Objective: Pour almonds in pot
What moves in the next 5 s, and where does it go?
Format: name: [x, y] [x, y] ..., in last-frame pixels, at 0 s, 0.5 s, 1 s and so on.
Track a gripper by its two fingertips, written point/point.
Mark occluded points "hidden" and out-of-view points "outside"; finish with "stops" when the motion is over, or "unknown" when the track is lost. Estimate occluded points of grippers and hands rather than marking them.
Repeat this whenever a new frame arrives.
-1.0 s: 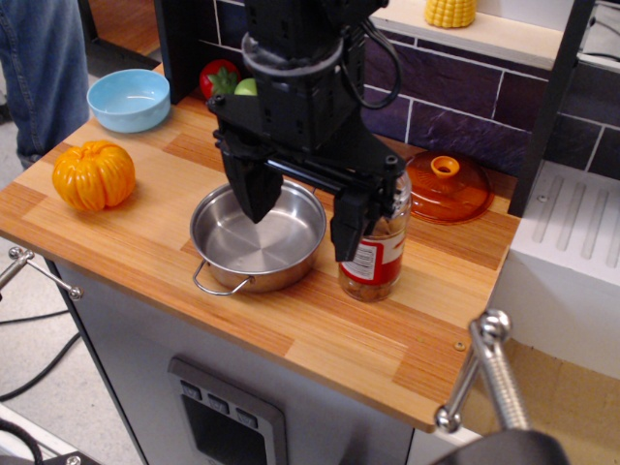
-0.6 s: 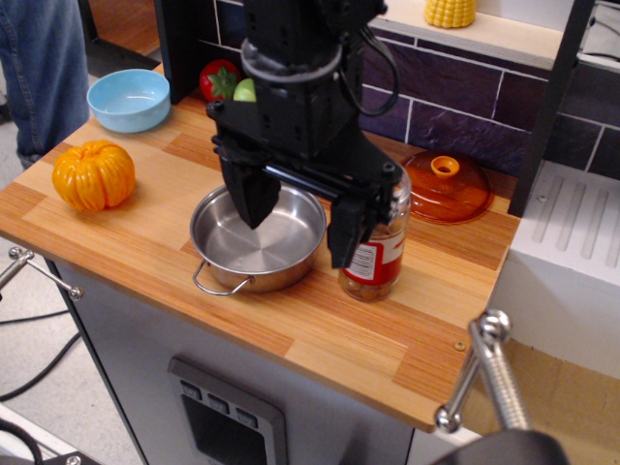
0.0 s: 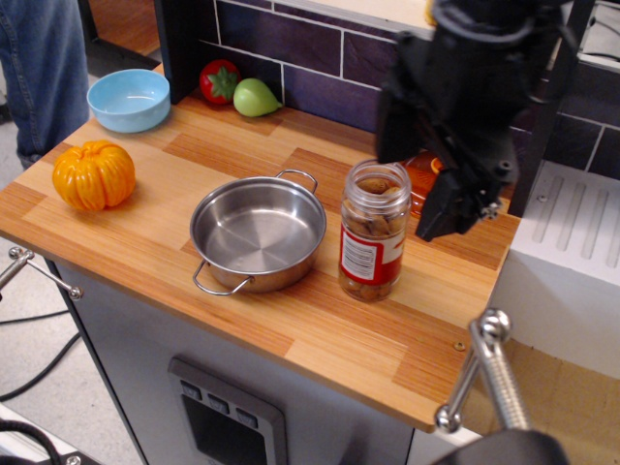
clear almond jar with red label: [373, 232] [373, 232] [373, 232] [369, 233] [349, 236] [325, 254] [331, 242] [322, 219] [339, 220] [360, 225] [369, 206]
black robot gripper: [387, 161]/[425, 238] [438, 194]/[446, 262] [448, 231]/[445, 288] [404, 202]/[396, 255] [351, 207]/[336, 265] [327, 223]/[310, 282] [330, 209]/[316, 264] [327, 203]/[307, 245] [344, 208]/[324, 247] [363, 214]/[345, 254] [373, 197]/[355, 237]

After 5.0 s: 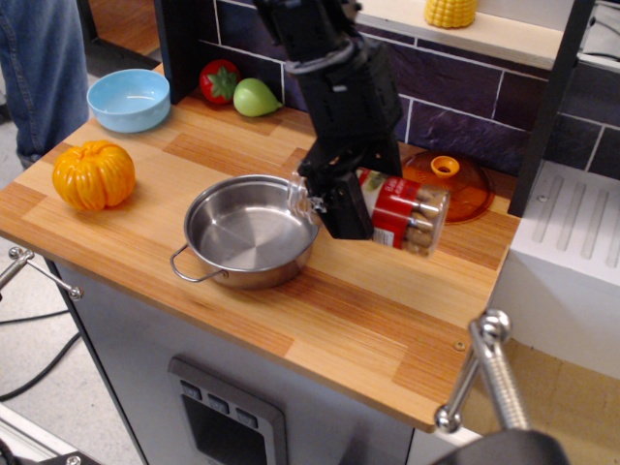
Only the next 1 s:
clear almond jar with red label: [369, 206] [352, 200] [348, 201]
black robot gripper: [373, 197]/[355, 237] [363, 193]/[344, 240] [361, 196]/[344, 245]

